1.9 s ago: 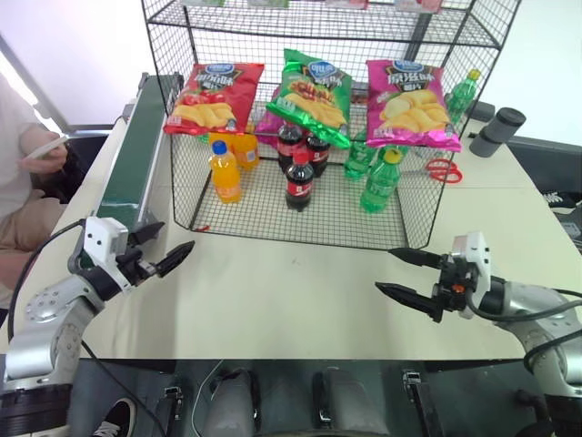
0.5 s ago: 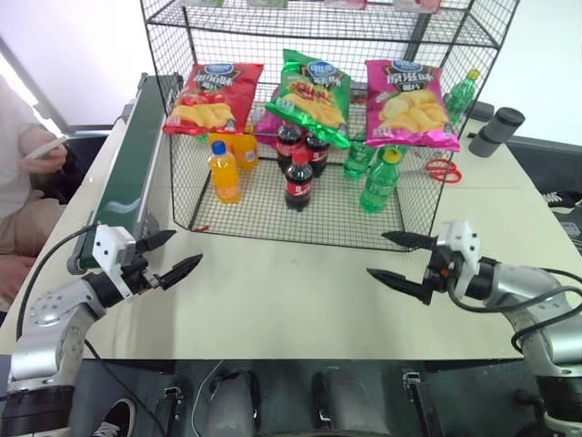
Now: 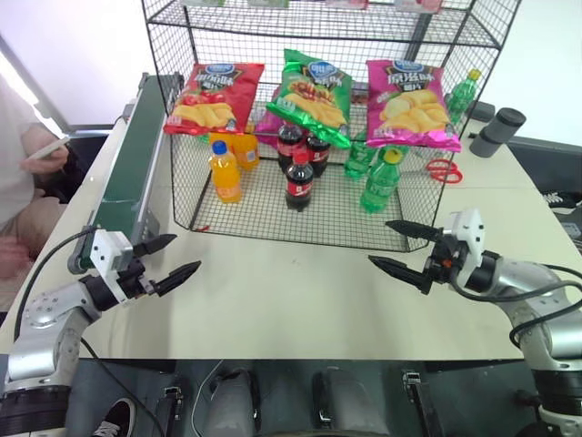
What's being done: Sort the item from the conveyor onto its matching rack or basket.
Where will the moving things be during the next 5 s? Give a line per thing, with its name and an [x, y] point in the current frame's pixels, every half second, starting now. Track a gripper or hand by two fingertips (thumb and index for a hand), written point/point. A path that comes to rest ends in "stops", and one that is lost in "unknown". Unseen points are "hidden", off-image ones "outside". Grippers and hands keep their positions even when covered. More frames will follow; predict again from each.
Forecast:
green chip bag: [312, 97] [314, 97] [315, 97] [175, 92] [100, 57] [123, 53] [145, 84] [147, 99] [143, 110] [137, 122] [131, 135]
left gripper: [177, 236]/[202, 261] [179, 227]/[204, 252] [181, 217]/[205, 244] [184, 221]/[208, 246] [184, 227]/[209, 252] [142, 240]/[177, 260] [54, 263]/[109, 275] [33, 275]/[82, 297] [38, 268]/[80, 294] [48, 257]/[86, 286] [53, 252]/[90, 281]
right gripper: [385, 223]/[367, 257] [388, 217]/[370, 250] [392, 212]/[372, 244] [391, 211]/[370, 243] [382, 207]/[361, 239] [352, 202]/[334, 236] [309, 205]/[294, 241] [289, 227]/[280, 266] [281, 234]/[273, 274] [280, 225]/[269, 266] [281, 219]/[268, 259]
hand on the left: [27, 246]/[32, 263] [151, 164]/[167, 169] [276, 83]/[303, 74] [153, 45]/[150, 50] [91, 23]/[85, 39] [129, 44]/[140, 57] [160, 88]/[170, 95] [56, 198]/[63, 215] [31, 248]/[26, 268] outside outside
hand on the right: [60, 139]/[51, 155] outside outside outside [45, 139]/[55, 158] [45, 139]/[55, 158] outside [52, 136]/[55, 154] [55, 134]/[52, 153] stops

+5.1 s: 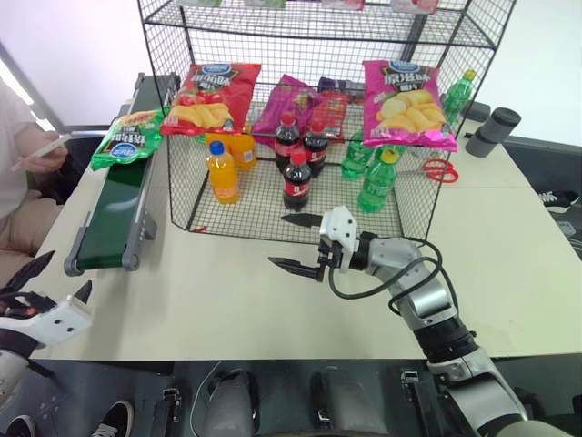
green chip bag: [130, 138] [125, 153] [122, 169] [117, 187] [113, 205] [110, 222] [108, 237] [143, 238] [178, 242] [258, 237] [274, 249]
left gripper: [55, 250]/[91, 280] [61, 255]/[95, 285] [59, 252]/[93, 283] [64, 250]/[97, 280] [71, 249]/[100, 276] [81, 248]/[102, 268] [96, 250]/[104, 260] [135, 248]/[143, 255] [171, 248]/[179, 254] [227, 241]/[234, 244] [242, 251]/[248, 254]
right gripper: [281, 218]/[268, 258] [277, 220]/[265, 261] [277, 220]/[264, 261] [273, 227]/[262, 270] [267, 234]/[259, 280] [268, 234]/[259, 280] [269, 234]/[260, 280] [293, 225]/[285, 268] [325, 218]/[317, 256] [337, 246]/[348, 275] [327, 257]/[335, 288]

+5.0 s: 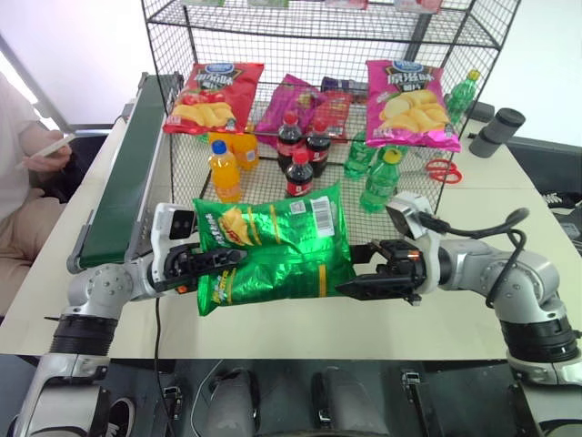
green chip bag: [274, 249] [278, 249] [290, 240] [302, 231] [318, 201] [317, 134] [318, 101] [322, 95] [319, 90] [310, 91] [308, 89]
left gripper: [242, 251]/[248, 254] [248, 252]/[255, 255] [245, 240]/[250, 248] [242, 227]/[246, 241] [232, 214]/[241, 231] [225, 191]/[246, 209] [224, 181]/[251, 201] [224, 180]/[255, 203] [226, 182]/[258, 207] [225, 188]/[256, 213] [227, 188]/[259, 213]
right gripper: [327, 257]/[335, 288] [311, 262]/[312, 297] [315, 256]/[316, 282] [319, 249]/[320, 266] [332, 227]/[335, 237] [349, 141]/[345, 153] [352, 100]/[344, 114] [351, 98]/[340, 110] [347, 91]/[331, 108] [340, 80]/[313, 116] [334, 87]/[307, 122]

